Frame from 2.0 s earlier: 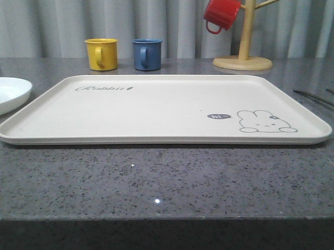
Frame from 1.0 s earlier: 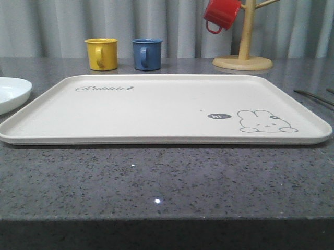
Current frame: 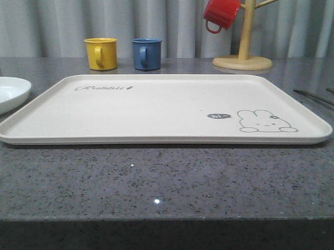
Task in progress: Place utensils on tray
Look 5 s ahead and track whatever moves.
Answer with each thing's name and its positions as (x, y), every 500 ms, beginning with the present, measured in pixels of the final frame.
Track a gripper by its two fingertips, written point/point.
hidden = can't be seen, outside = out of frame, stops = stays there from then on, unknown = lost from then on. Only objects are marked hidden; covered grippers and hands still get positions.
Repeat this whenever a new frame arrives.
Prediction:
white round plate: (11, 95) (37, 95) (98, 94) (116, 104) stops
metal fork: (316, 97) (316, 97) (316, 97) (316, 97) (316, 97) (316, 97) (316, 97) (310, 75) (251, 80) (213, 100) (208, 105)
robot's left gripper: outside outside (56, 36)/(57, 36) (65, 74)/(85, 73) outside outside stops
robot's right gripper: outside outside outside outside outside outside outside outside (246, 68)/(251, 69) (205, 93)/(210, 95) (197, 89)/(213, 95)

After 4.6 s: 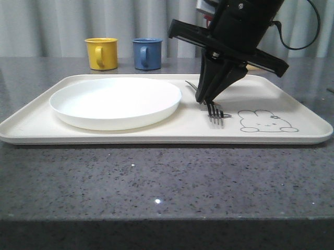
pair of metal chopsticks: (330, 91) (330, 91) (330, 91) (330, 91) (330, 91) (330, 91) (320, 85) (281, 80) (244, 100) (236, 108) (236, 108)
robot's right gripper: (204, 93)/(210, 96) (198, 84)/(215, 90) (324, 44)/outside outside outside outside outside (281, 72)/(291, 73) (238, 98)/(247, 100) (234, 84)/(250, 88) outside

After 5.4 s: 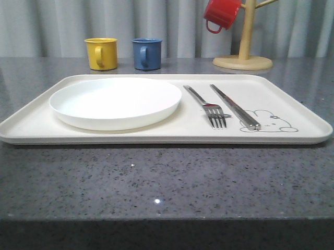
metal spoon: hidden hidden hidden hidden (308, 63) (297, 81) (285, 99) (277, 111) stops
robot's right gripper: outside outside outside outside (294, 65)/(299, 66) (259, 98)/(270, 100) (265, 24)/(285, 27) outside outside outside outside

